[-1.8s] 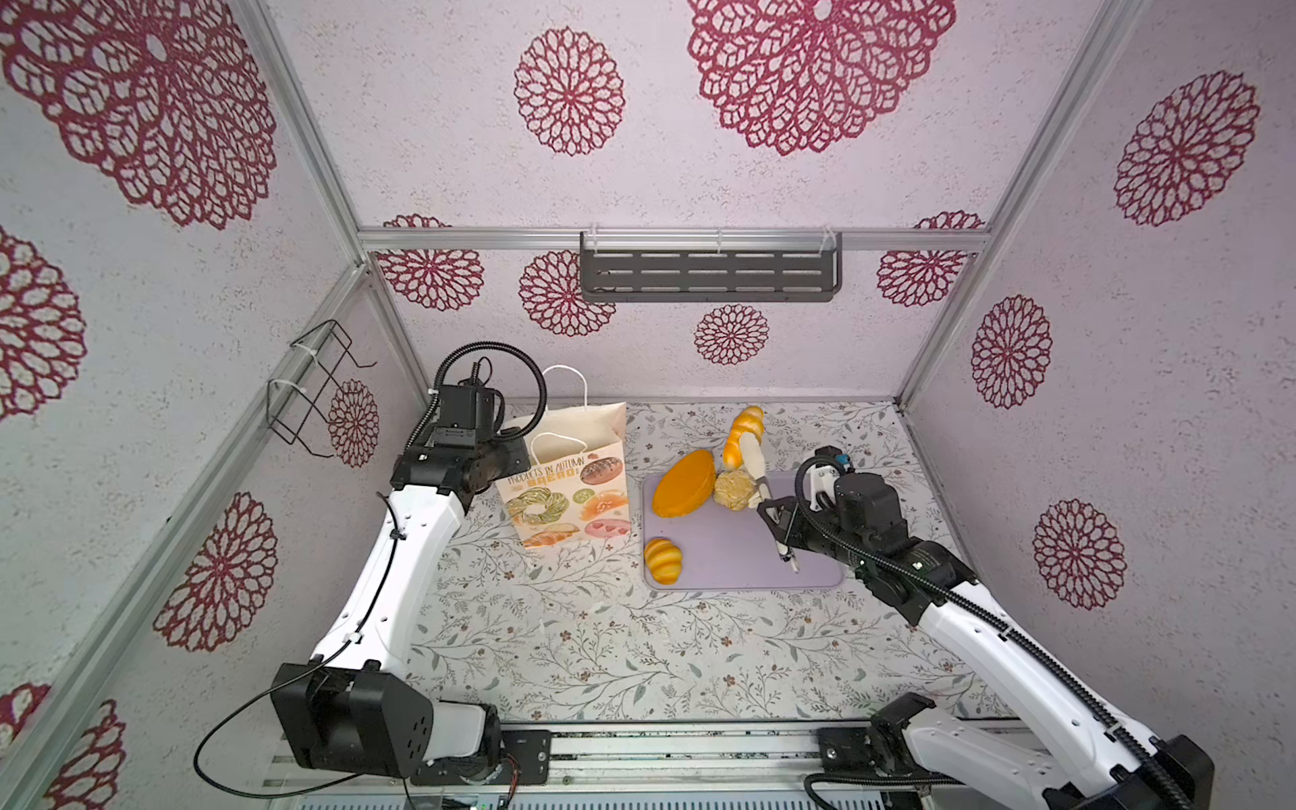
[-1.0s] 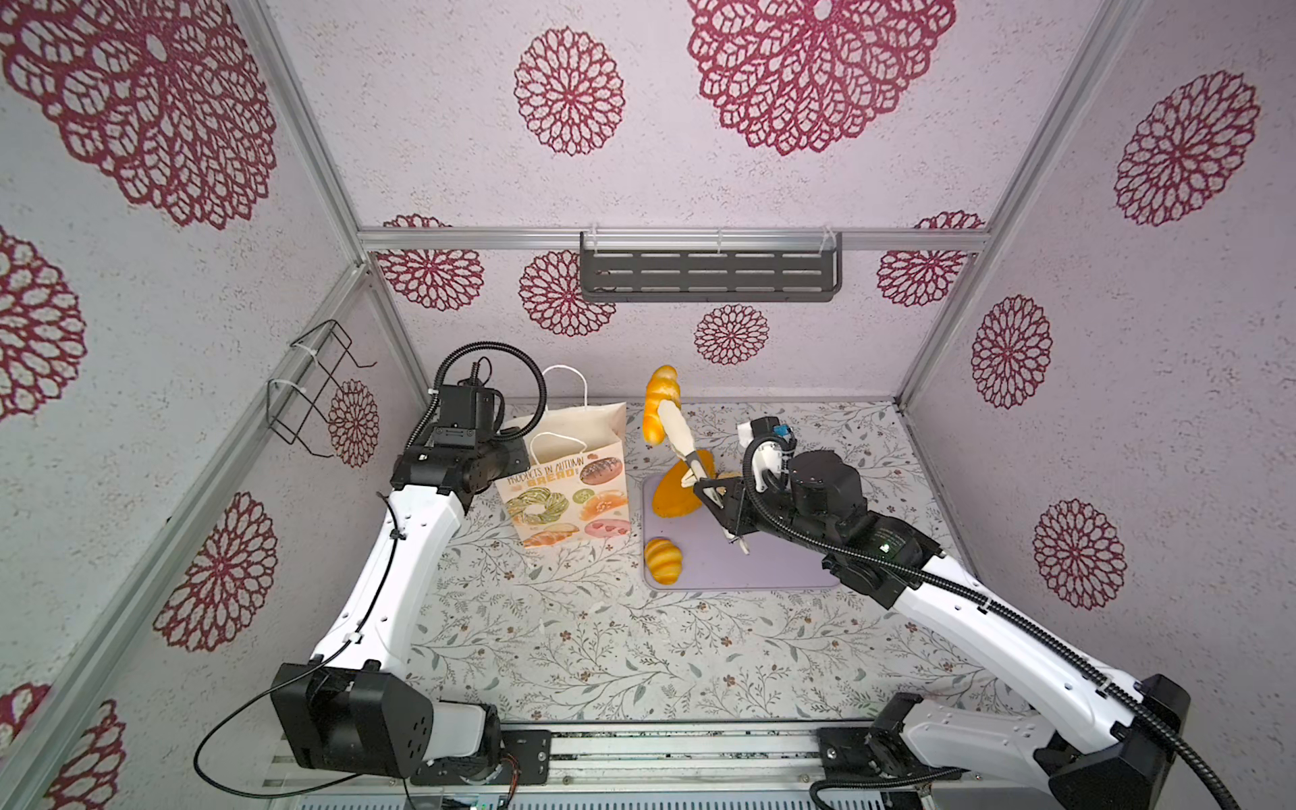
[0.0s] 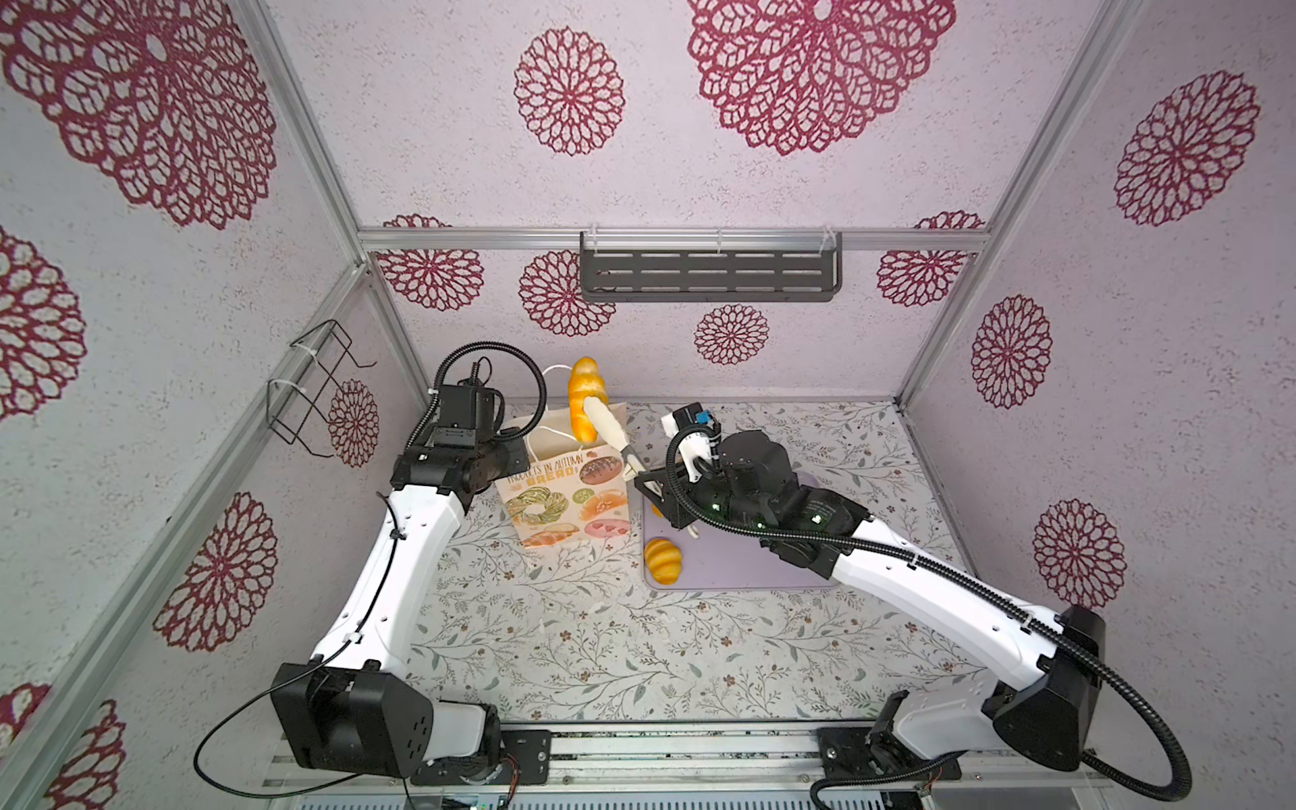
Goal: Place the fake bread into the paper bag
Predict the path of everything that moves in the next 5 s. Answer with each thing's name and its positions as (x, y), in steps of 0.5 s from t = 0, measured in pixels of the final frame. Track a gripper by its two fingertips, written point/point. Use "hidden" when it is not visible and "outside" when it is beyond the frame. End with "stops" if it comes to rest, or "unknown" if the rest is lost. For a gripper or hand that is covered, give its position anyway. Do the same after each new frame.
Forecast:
long twisted bread loaf: (585, 401) (578, 403) (574, 406) (571, 407) (560, 430) hidden hidden hidden hidden hidden hidden
robot's right gripper: (637, 482)/(646, 477) (626, 481)/(635, 476) (622, 478)/(631, 473) (618, 478)/(627, 472) (614, 480)/(629, 470) (613, 479)/(630, 470) (639, 485)/(656, 477) (683, 495)/(702, 489) (722, 524)/(744, 525) (730, 551)/(753, 557) (713, 539)/(734, 547)

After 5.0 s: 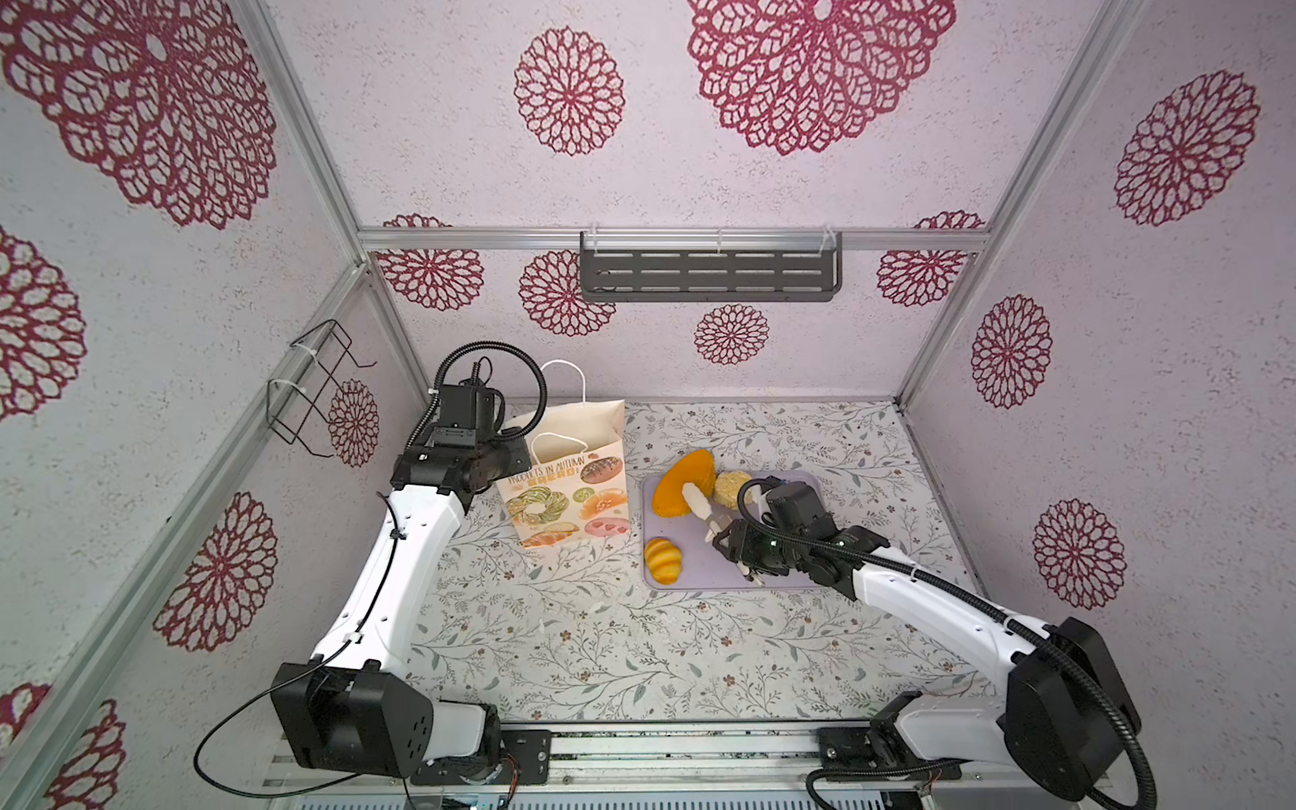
large orange oval bread: (684, 484) (684, 484) (684, 484) (684, 484) (687, 482) (691, 480) (693, 470) (686, 454) (680, 441) (674, 428) (669, 404)
robot's right gripper: (713, 539)/(734, 547) (709, 534)/(728, 542) (705, 519)/(722, 527) (705, 518)/(721, 527) (708, 517)/(716, 522) (716, 521)/(724, 525) (721, 517)/(728, 521) (716, 510)/(722, 514) (716, 505)/(722, 508) (708, 497)/(716, 498) (709, 476)/(718, 476)

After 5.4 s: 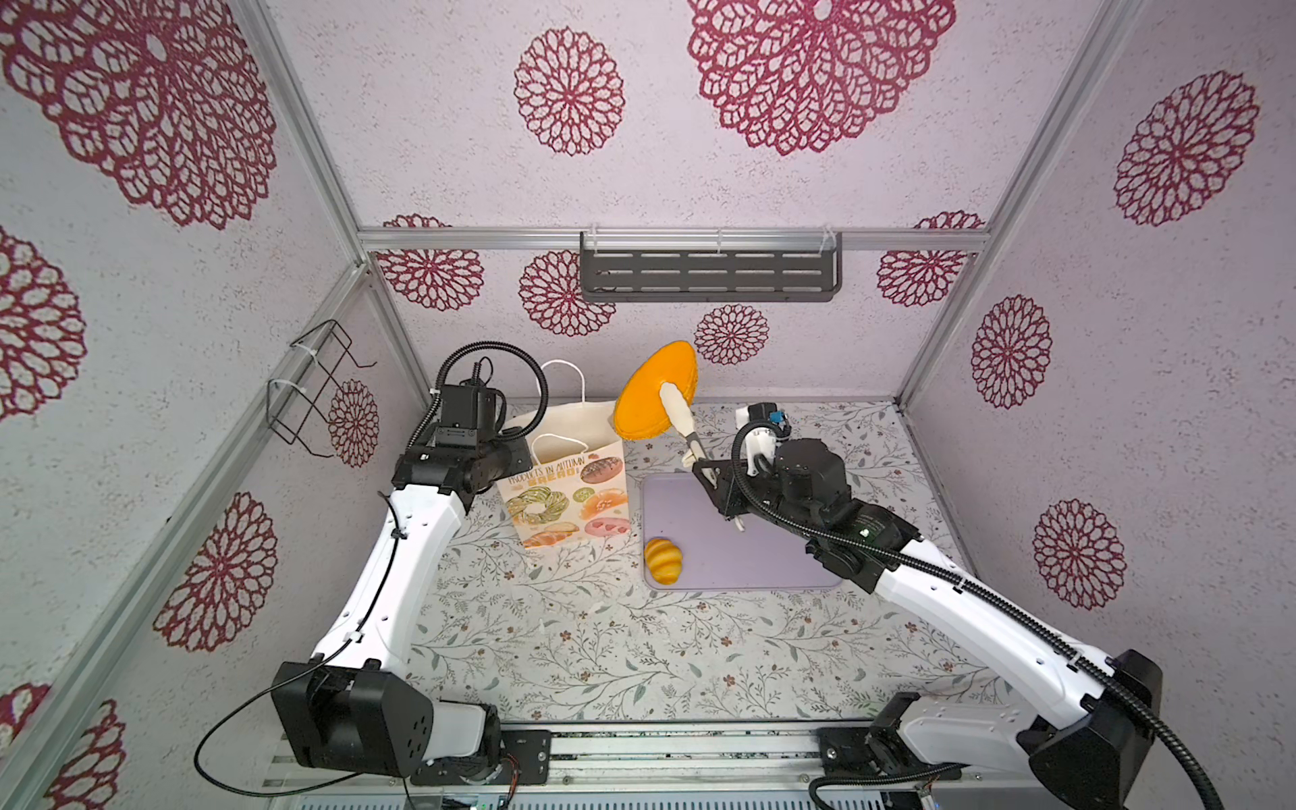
large orange oval bread: (656, 391) (632, 369) (610, 377) (589, 386) (569, 399) (555, 411) (560, 426) (595, 442) stops
robot's right gripper: (695, 468)/(704, 467) (675, 451)/(686, 448) (653, 457)/(664, 453) (634, 463)/(645, 458) (616, 465)/(627, 459) (607, 477)/(618, 469) (600, 485)/(623, 468) (611, 466)/(642, 449) (659, 469)/(691, 458) (696, 476)/(727, 470) (723, 493)/(753, 494)

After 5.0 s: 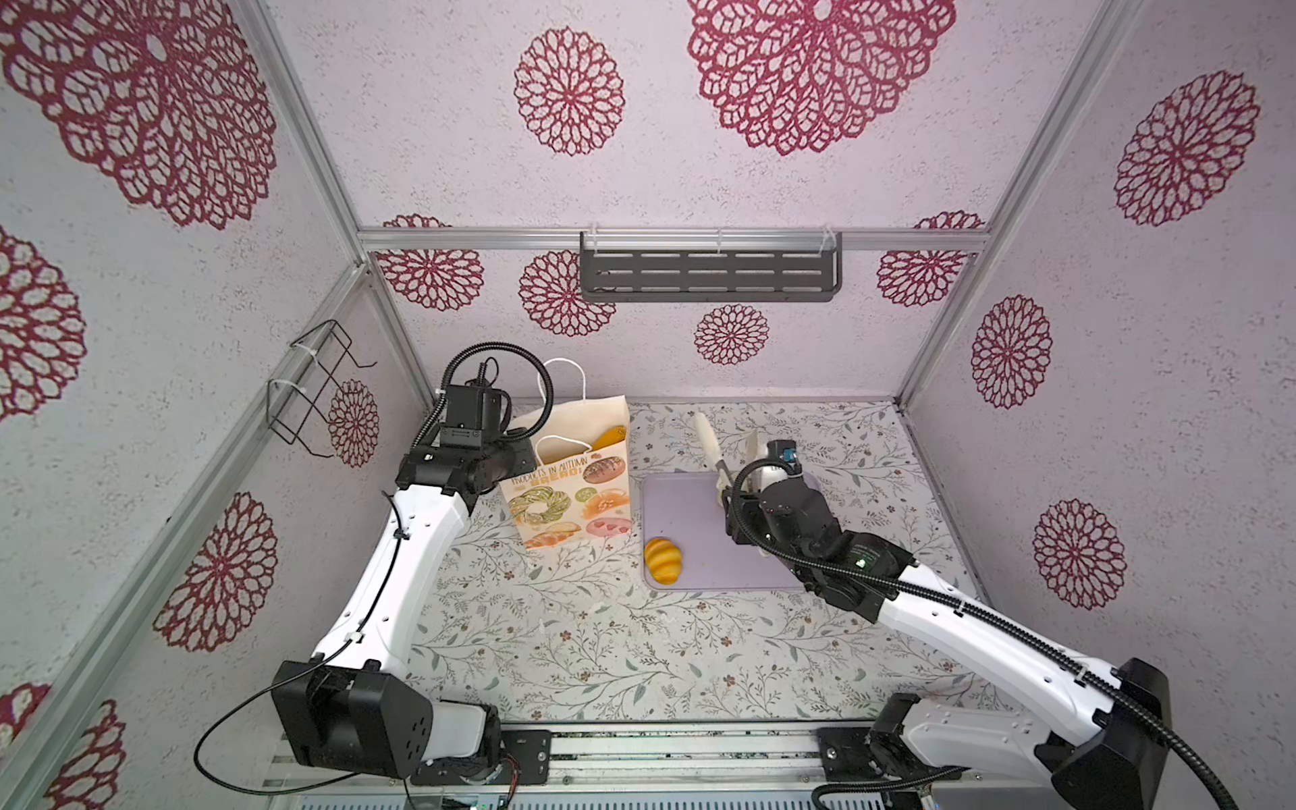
robot's right gripper: (723, 493)/(753, 494) (764, 505)/(791, 514) (764, 511)/(788, 522) (761, 522)/(783, 534) (753, 527)/(774, 539) (745, 529)/(765, 540) (749, 521)/(764, 530) stops

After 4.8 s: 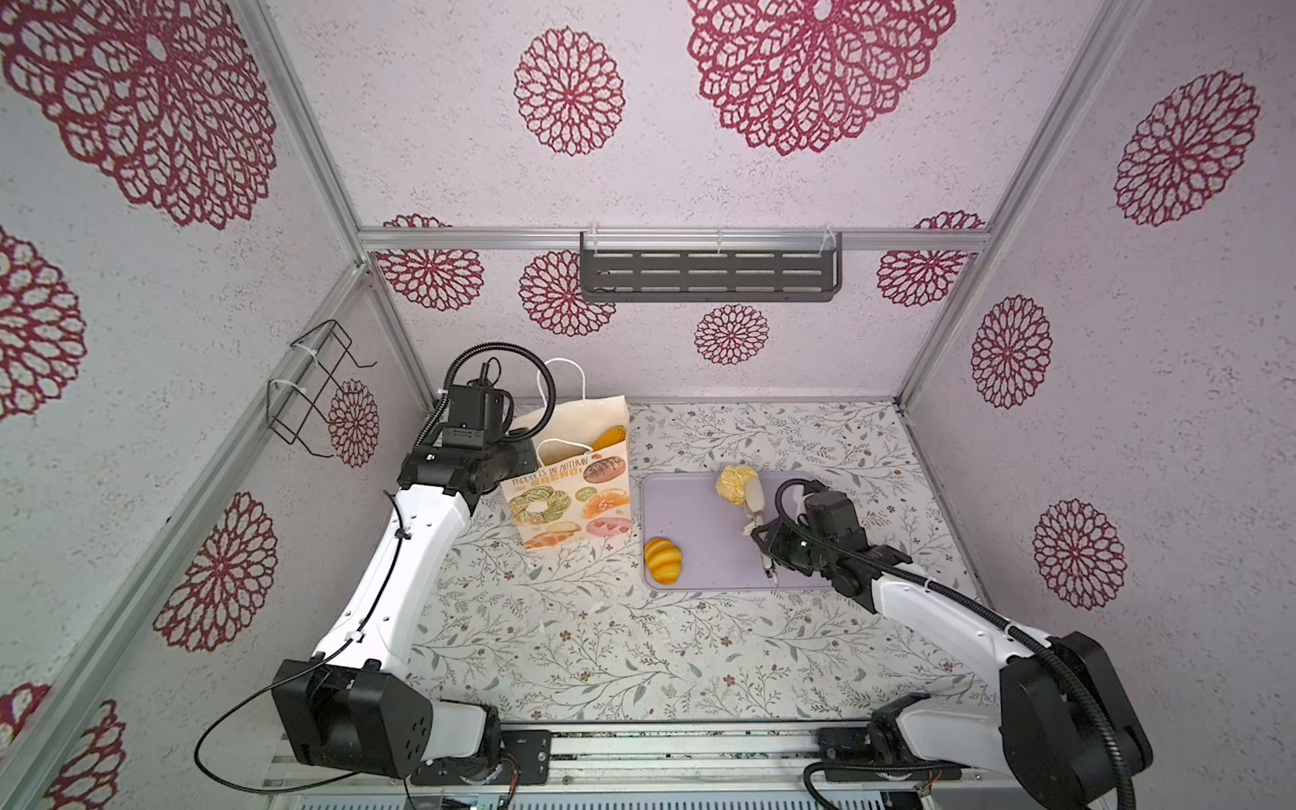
round pale yellow bun: (737, 484) (739, 472) (732, 460) (718, 446) (703, 429) (683, 415) (658, 406) (633, 397) (603, 401) (589, 413) (575, 415)
robot's right gripper: (752, 530)/(759, 535) (755, 521)/(762, 526) (750, 514)/(756, 518) (741, 509)/(747, 513) (730, 496)/(737, 498) (712, 487)/(719, 488) (693, 476)/(700, 477) (671, 473)/(679, 473) (647, 476)/(655, 476) (634, 483)/(642, 482) (618, 483)/(627, 482)

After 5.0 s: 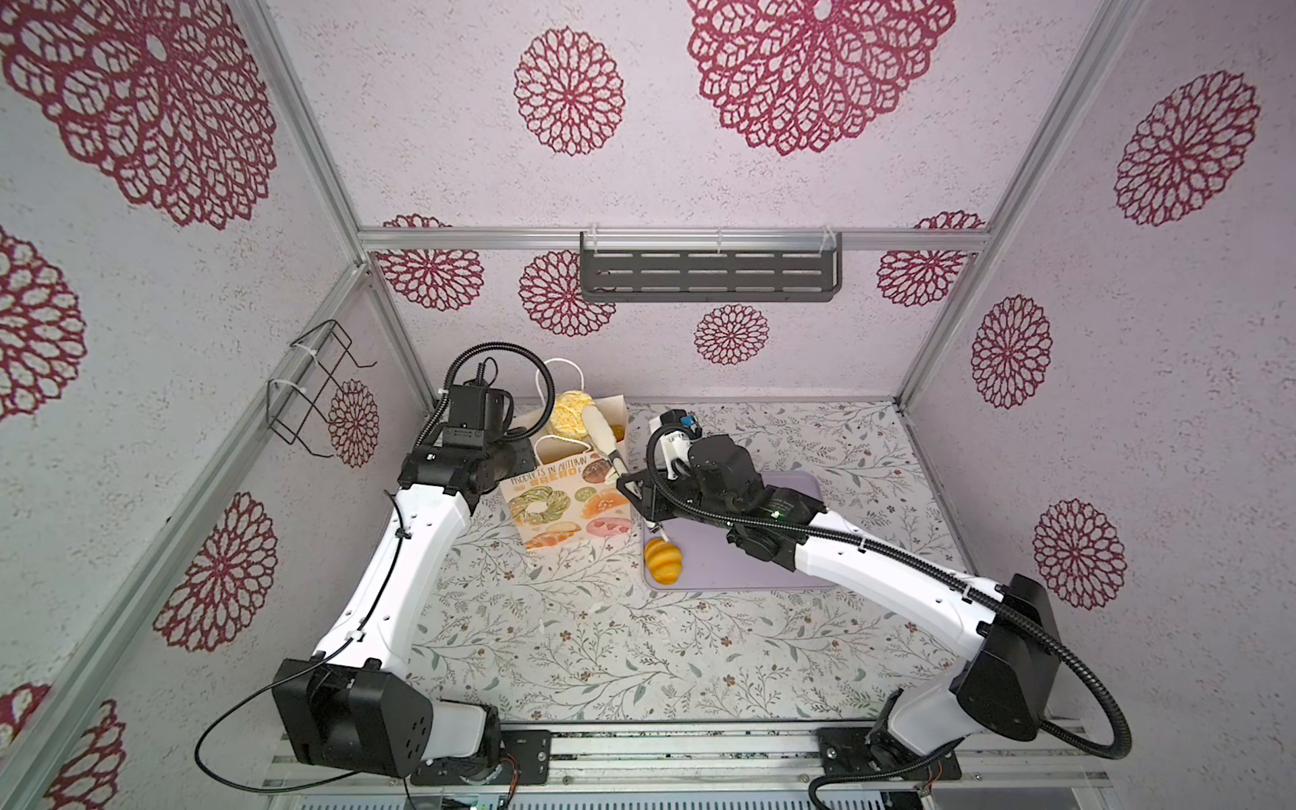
robot's right gripper: (618, 483)/(627, 482) (612, 480)/(627, 478) (625, 472)/(641, 469) (649, 479)/(665, 476) (680, 500)/(696, 498) (698, 525)/(715, 524) (706, 548)/(725, 548) (707, 569)/(726, 569) (699, 574)/(718, 574) (692, 576)/(712, 575) (680, 579)/(699, 576)

